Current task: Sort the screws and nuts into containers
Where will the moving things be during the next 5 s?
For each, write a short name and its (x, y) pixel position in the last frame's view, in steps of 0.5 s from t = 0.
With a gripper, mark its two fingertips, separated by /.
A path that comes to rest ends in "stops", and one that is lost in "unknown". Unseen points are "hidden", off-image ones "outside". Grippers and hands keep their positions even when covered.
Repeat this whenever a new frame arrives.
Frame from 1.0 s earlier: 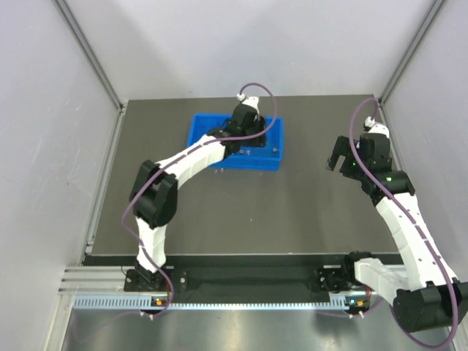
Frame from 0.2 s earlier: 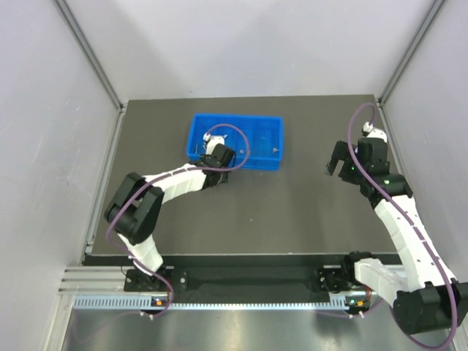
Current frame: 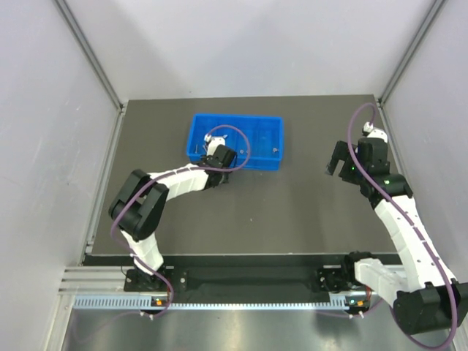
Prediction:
robot's left gripper: (208, 177)/(220, 177) (210, 174)/(221, 173) (210, 173)/(217, 172) (213, 172)/(216, 172) (214, 172)/(216, 172) (234, 143)/(237, 143) (238, 144)/(248, 143) (214, 158)/(225, 157) (210, 179)/(220, 178) (215, 174)/(225, 172) (217, 171)/(223, 169)

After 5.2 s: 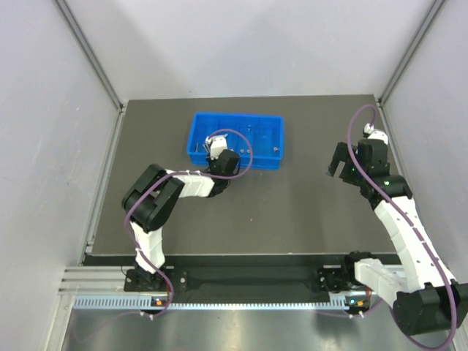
robot's left gripper: (218, 169)/(224, 168) (219, 168)/(225, 168) (220, 170)/(223, 170) (221, 178)/(223, 178) (233, 152)/(236, 152) (241, 140)/(253, 141) (192, 106)/(210, 102) (152, 169)/(168, 162) (153, 196)/(167, 187) (154, 198)/(167, 188) (153, 200)/(172, 187)
robot's right gripper: (331, 167)/(357, 175) (331, 167)/(357, 175) (331, 167)/(357, 175) (331, 167)/(357, 175) (331, 167)/(357, 175) (330, 166)/(357, 173) (337, 141)/(364, 149) (327, 149)/(352, 154) (322, 181)/(344, 185) (326, 183)/(348, 189) (326, 185)/(348, 191)

